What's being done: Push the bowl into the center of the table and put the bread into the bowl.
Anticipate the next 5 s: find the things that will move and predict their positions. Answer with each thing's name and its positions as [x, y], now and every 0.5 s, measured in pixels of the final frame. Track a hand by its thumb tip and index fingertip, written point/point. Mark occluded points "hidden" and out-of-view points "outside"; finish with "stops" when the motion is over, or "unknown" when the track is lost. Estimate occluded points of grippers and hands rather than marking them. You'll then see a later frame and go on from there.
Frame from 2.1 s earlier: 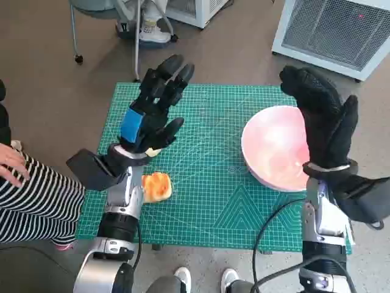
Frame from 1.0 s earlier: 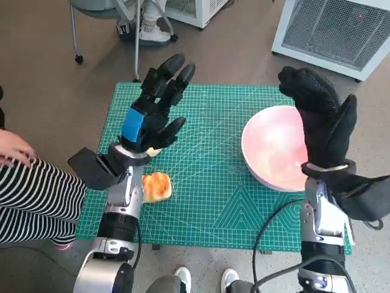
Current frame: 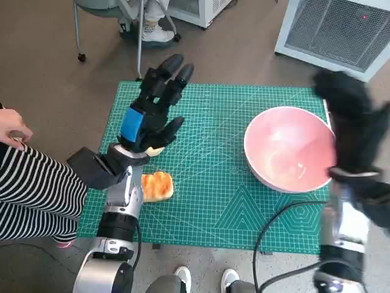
pink bowl: [289, 148] [289, 148] [289, 148] [287, 148] [279, 145] [266, 144] [247, 144] [236, 143] [229, 143] stops
left robot hand: [182, 119]/[180, 57] [180, 119]/[177, 59] [178, 116]/[175, 57] [176, 115]/[173, 54] [171, 114]/[168, 53] [166, 115]/[162, 54] [160, 117]/[155, 55] [158, 117]/[151, 54] [158, 119]/[152, 57] [163, 120]/[157, 59] [175, 122]/[171, 59]
right robot hand: [388, 104]/[322, 72] [389, 108]/[385, 82] [389, 119]/[389, 97] [386, 120]/[379, 110] [368, 119]/[348, 110] [349, 115]/[321, 107] [330, 107]/[301, 101] [319, 100]/[290, 94] [312, 95]/[282, 90] [325, 86]/[293, 79] [339, 77]/[299, 61]
human hand: [23, 148]/[30, 136] [18, 152]/[24, 141] [19, 152]/[23, 140] [17, 151]/[22, 140] [13, 152]/[20, 140] [9, 152]/[18, 140] [7, 154]/[17, 142] stops

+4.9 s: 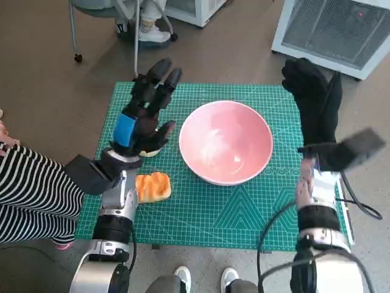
left robot hand: [173, 123]/[168, 61] [185, 119]/[183, 53] [188, 115]/[190, 45] [189, 112]/[193, 40] [179, 117]/[188, 48] [157, 133]/[177, 70] [138, 164]/[163, 110] [133, 186]/[163, 140] [138, 192]/[166, 149] [143, 198]/[169, 158] [148, 204]/[172, 167]
right robot hand: [338, 73]/[302, 60] [345, 90]/[289, 65] [337, 95]/[278, 71] [331, 99]/[270, 75] [329, 99]/[268, 76] [331, 98]/[270, 75] [333, 98]/[272, 74] [335, 96]/[272, 73] stops
human hand: [4, 154]/[16, 144] [6, 153]/[17, 143] [6, 153]/[16, 143] [6, 152]/[18, 143] [6, 150]/[19, 141] [5, 145]/[18, 141] [6, 142]/[19, 138] stops

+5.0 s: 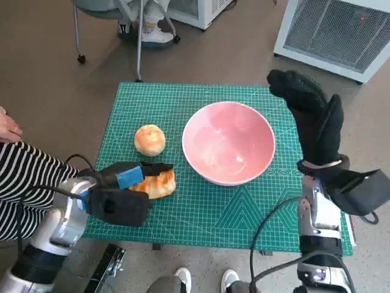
long ridged bread: [151, 185] [149, 189] [147, 195] [150, 184] [172, 137] [209, 115] [230, 125] [230, 140] [231, 138] [228, 153] [228, 157]
left robot hand: [148, 204]/[172, 167] [148, 206]/[173, 175] [145, 208]/[171, 185] [149, 201]/[175, 174] [171, 155]/[199, 123] [206, 137]/[236, 102] [227, 143]/[258, 115] [226, 155]/[257, 127] [204, 150]/[241, 107] [170, 130]/[206, 73] [144, 127]/[171, 72]
right robot hand: [336, 96]/[274, 73] [336, 97]/[274, 74] [335, 97]/[273, 74] [338, 96]/[275, 74] [346, 97]/[282, 73] [350, 101]/[286, 76] [355, 106]/[291, 79] [358, 110]/[295, 81] [354, 111]/[292, 82] [355, 112]/[292, 84] [355, 113]/[292, 86]
human hand: [9, 142]/[21, 138] [6, 144]/[18, 141] [6, 144]/[18, 141] [9, 142]/[21, 138] [7, 143]/[21, 139] [5, 145]/[18, 141] [5, 145]/[17, 141] [4, 146]/[16, 141] [6, 145]/[19, 141] [5, 145]/[18, 142] [4, 142]/[14, 132]

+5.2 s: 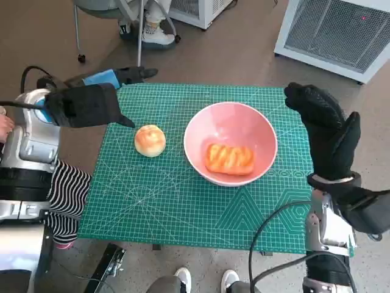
round bread bun: [149, 141] [149, 141] [149, 141] [149, 141] [149, 141] [148, 141] [146, 142] [148, 118] [182, 112] [215, 106] [221, 128]
left robot hand: [134, 126]/[157, 71] [132, 134]/[153, 87] [139, 146]/[159, 105] [145, 152]/[163, 114] [150, 155]/[167, 122] [151, 156]/[167, 127] [149, 156]/[165, 130] [151, 133]/[168, 110] [183, 128]/[203, 106] [215, 123]/[238, 102] [219, 144]/[249, 120]
right robot hand: [355, 114]/[292, 86] [357, 112]/[294, 85] [361, 112]/[298, 85] [363, 113]/[299, 85] stops
human hand: [3, 140]/[12, 129] [6, 143]/[18, 140] [8, 142]/[20, 138] [7, 142]/[20, 138] [6, 143]/[19, 138] [6, 144]/[18, 139] [6, 145]/[16, 140] [8, 142]/[19, 137] [8, 142]/[20, 137] [9, 143]/[21, 138] [7, 145]/[19, 141]

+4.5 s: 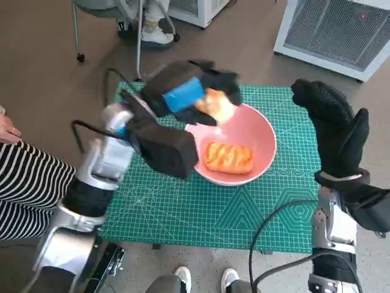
round bread bun: [215, 106] [221, 128] [227, 136] [233, 136] [236, 136] stops
left robot hand: [215, 123]/[238, 102] [219, 144]/[249, 120] [222, 148]/[251, 112] [223, 141]/[249, 87] [221, 134]/[242, 68] [212, 128]/[227, 56] [203, 122]/[213, 44] [196, 121]/[203, 39] [192, 121]/[196, 38] [189, 121]/[189, 39] [186, 121]/[185, 40]
right robot hand: [364, 110]/[300, 82] [365, 113]/[302, 84] [370, 112]/[305, 81] [377, 109]/[310, 75] [377, 105]/[308, 70] [367, 100]/[297, 65] [357, 94]/[286, 60] [357, 92]/[286, 58] [361, 90]/[288, 56] [363, 88]/[290, 55] [361, 86]/[289, 55]
human hand: [9, 143]/[21, 138] [7, 145]/[19, 141] [6, 148]/[17, 143] [5, 151]/[16, 143] [5, 152]/[16, 143] [6, 152]/[17, 142] [7, 151]/[17, 142] [8, 151]/[19, 142] [8, 157]/[18, 148] [9, 159]/[18, 151] [8, 160]/[18, 152]

